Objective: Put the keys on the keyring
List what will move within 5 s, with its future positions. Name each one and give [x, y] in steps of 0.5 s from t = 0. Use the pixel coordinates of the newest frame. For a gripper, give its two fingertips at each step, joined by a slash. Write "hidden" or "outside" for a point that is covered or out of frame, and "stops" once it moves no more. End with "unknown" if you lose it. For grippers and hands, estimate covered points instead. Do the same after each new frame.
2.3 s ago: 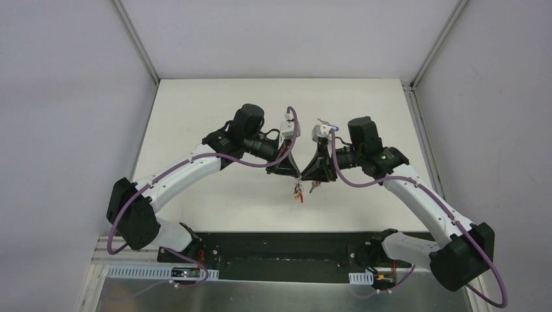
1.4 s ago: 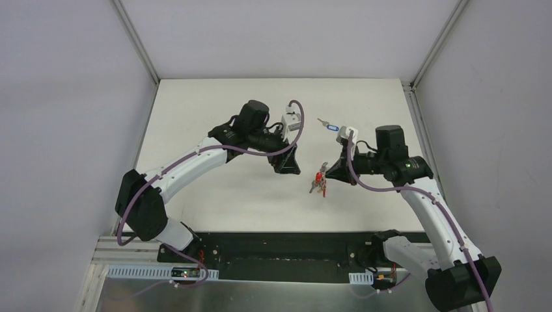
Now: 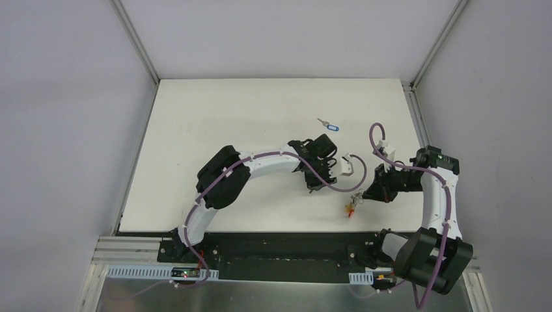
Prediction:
metal keyring with red grip: [353, 204] [353, 204] [353, 204] [353, 205] [354, 206] [357, 209] [360, 212] [361, 214] stops

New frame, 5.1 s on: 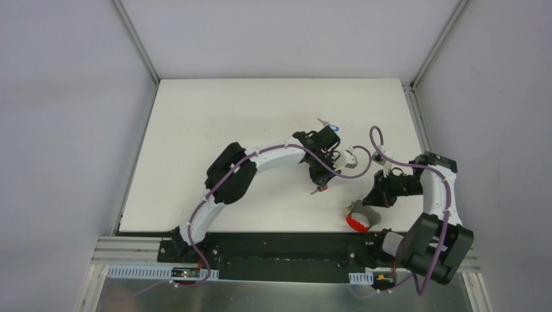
metal keyring with red grip: [362, 216] [360, 212] [358, 208] [355, 204] [339, 196] [313, 187] [294, 193] [288, 197] stops
key with red tag: [320, 189] [319, 186] [317, 183] [316, 180] [306, 174] [289, 166] [281, 175] [278, 184] hidden hidden hidden
robot's left gripper: [325, 186]/[325, 187] [325, 187]/[326, 188] [326, 188]/[326, 188] [320, 185]/[320, 185] [306, 167]/[306, 167] [290, 165]/[290, 165] [282, 172]/[282, 172] [282, 179]/[282, 179] [283, 183]/[283, 183] [284, 186]/[284, 186] [283, 188]/[283, 188]
robot's right gripper: [363, 203]/[363, 203] [363, 203]/[363, 203] [363, 203]/[363, 203] [363, 202]/[363, 202] [351, 182]/[351, 182] [312, 176]/[312, 176] [291, 186]/[291, 186] [288, 188]/[288, 188] stops

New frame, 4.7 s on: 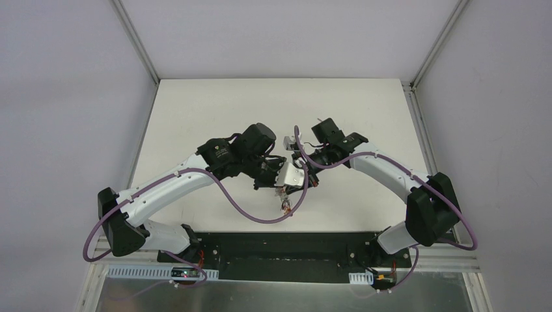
metal keyring with red grip: [285, 201] [286, 201] [287, 201] [288, 202] [292, 204] [292, 205] [292, 203] [299, 193] [304, 190] [307, 193] [312, 193]
key with red tag: hidden hidden hidden hidden [277, 201] [274, 202] hidden [230, 179] stops
robot's left gripper: [283, 187]/[283, 187] [283, 188]/[283, 188] [283, 190]/[283, 190] [283, 195]/[283, 195] [282, 201]/[282, 201] [281, 204]/[281, 204] [278, 208]/[278, 208] [271, 197]/[271, 197] [240, 173]/[243, 185] [235, 175]/[234, 185] [236, 177]/[234, 183]
robot's right gripper: [286, 192]/[286, 192] [287, 192]/[287, 192] [288, 191]/[288, 191] [289, 193]/[289, 193] [287, 195]/[287, 195] [286, 196]/[286, 196] [284, 192]/[284, 192] [292, 183]/[292, 183] [310, 181]/[310, 181] [313, 181]/[313, 181] [314, 182]/[314, 182]

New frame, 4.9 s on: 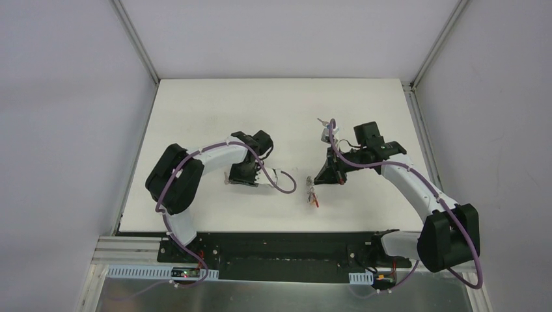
metal keyring with red grip: [312, 192] [309, 195] [308, 192] [309, 192] [315, 186] [308, 191] [297, 194] stops
key with red tag: [230, 179] [230, 179] [231, 180] [236, 181] [259, 181] [275, 181] [283, 180] [287, 182] [287, 186] [287, 187] [288, 182]
robot's left gripper: [236, 177]/[234, 183] [233, 180]/[231, 187] [232, 182]/[232, 184] [242, 185]/[242, 185] [261, 183]/[261, 183] [279, 177]/[279, 177] [289, 173]/[289, 173] [293, 175]/[293, 175] [290, 180]/[290, 180] stops
robot's right gripper: [314, 182]/[314, 182] [315, 183]/[315, 183] [315, 183]/[315, 183] [315, 183]/[315, 183] [319, 178]/[319, 178] [309, 176]/[309, 176] [297, 183]/[297, 183] [294, 183]/[294, 183] [294, 183]/[294, 183] [292, 181]/[292, 181] [292, 177]/[292, 177]

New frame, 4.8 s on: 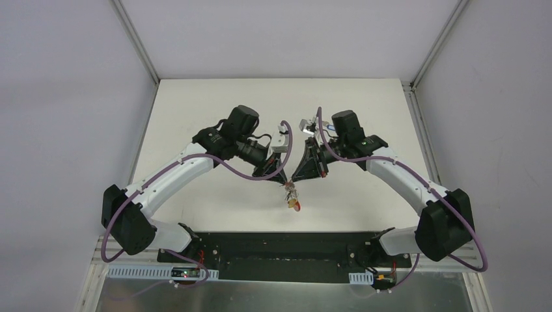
metal keyring with red grip: [292, 196] [295, 186] [294, 175] [293, 172] [296, 172] [296, 172] [296, 173] [296, 176] [293, 184] stops
key with red tag: [288, 185] [289, 176] [289, 169] [288, 167] [290, 165] [291, 165] [292, 165] [292, 167] [289, 175] stops
robot's left gripper: [288, 181]/[288, 181] [289, 173]/[289, 173] [291, 162]/[291, 162] [290, 158]/[291, 161] [290, 151]/[292, 157] [296, 154]/[297, 157] [297, 156]/[298, 157] [297, 157]/[297, 157] [294, 173]/[294, 173] [297, 172]/[297, 172] [297, 170]/[297, 170]
robot's right gripper: [292, 179]/[292, 179] [293, 170]/[293, 170] [296, 159]/[296, 159] [296, 154]/[296, 154] [298, 156]/[298, 156] [299, 157]/[299, 157] [299, 157]/[299, 157] [299, 159]/[299, 159] [298, 169]/[298, 163] [296, 176]/[296, 171] [295, 173]/[295, 173]

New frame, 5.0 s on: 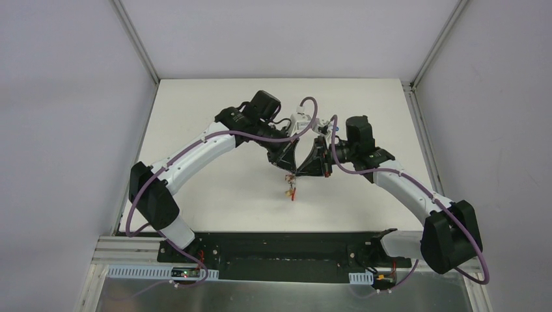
metal keyring with red grip: [292, 187] [295, 178] [294, 174] [294, 176] [296, 184] [296, 184] [294, 182] [292, 181] [296, 176] stops
key with red tag: [289, 178] [291, 169] [291, 167] [292, 169] stops
robot's left gripper: [297, 170]/[297, 170] [292, 158]/[293, 160] [295, 156]/[296, 158] [295, 159]/[295, 159] [295, 168]/[295, 168] [294, 170]/[294, 170] [295, 171]/[295, 171] [295, 168]/[295, 169] [296, 158]/[298, 162] [298, 158]/[298, 158] [295, 158]/[295, 158]
robot's right gripper: [295, 174]/[295, 174] [294, 164]/[294, 164] [296, 159]/[296, 159] [297, 157]/[297, 155] [299, 163]/[299, 157] [297, 173]/[296, 167] [295, 172]/[294, 170] [295, 167]/[295, 167] [298, 156]/[298, 156] stops

